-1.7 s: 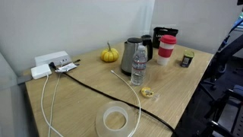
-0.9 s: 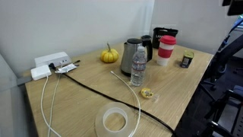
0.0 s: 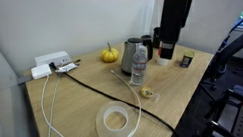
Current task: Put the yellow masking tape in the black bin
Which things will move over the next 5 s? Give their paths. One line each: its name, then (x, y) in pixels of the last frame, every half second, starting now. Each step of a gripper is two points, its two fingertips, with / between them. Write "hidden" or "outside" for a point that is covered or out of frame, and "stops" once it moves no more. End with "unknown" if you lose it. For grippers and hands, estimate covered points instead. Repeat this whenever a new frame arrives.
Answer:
yellow tape in clear dispenser: (150, 94) (150, 94) (150, 94) (150, 94) (150, 94) (150, 94) (150, 94) (149, 94) (148, 93) (150, 95) (158, 84)
black robot gripper: (166, 58)/(167, 45) (167, 61)/(169, 48) (162, 72)/(169, 59) (157, 83)/(168, 72) (152, 94)/(168, 84) (148, 95)/(163, 85) (144, 97)/(157, 87) (146, 100)/(154, 93) (148, 99)/(153, 95) (150, 101)/(155, 96) (158, 92)/(164, 88)

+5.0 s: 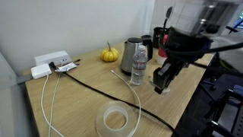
yellow tape in clear dispenser: (158, 84) (168, 33) (179, 21) (189, 13) (191, 12) (191, 13) (191, 13) (191, 13) (190, 11) (185, 10) (180, 9)
black robot gripper: (158, 92)/(164, 88) (169, 38)/(175, 36) (179, 26)/(186, 24) (190, 17)/(196, 15) (190, 17)/(196, 15) (188, 18)/(196, 17) (187, 18)/(196, 19) (187, 18)/(196, 19) (186, 16)/(195, 17) (179, 14)/(187, 15) (174, 13)/(181, 15)

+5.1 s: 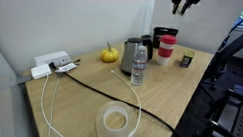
yellow tape in clear dispenser: (180, 9) (179, 8) (179, 8) (176, 11) (175, 11) (175, 11) (175, 10) (173, 15) (171, 20) hidden hidden
black robot gripper: (174, 13)/(181, 14) (174, 13)/(181, 14) (174, 13)/(181, 13) (171, 15)/(178, 16) (170, 15)/(177, 16) (170, 14)/(177, 15) (170, 14)/(176, 15) (168, 19)/(173, 19) (167, 23)/(171, 24) (166, 22)/(173, 24) (166, 21)/(176, 23)

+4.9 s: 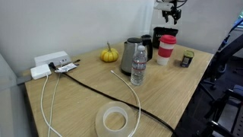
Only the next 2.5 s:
black robot gripper: (166, 22)/(175, 24) (166, 20)/(178, 21) (165, 17)/(182, 18) (167, 16)/(188, 17) (170, 17)/(194, 18) (172, 18)/(196, 19)

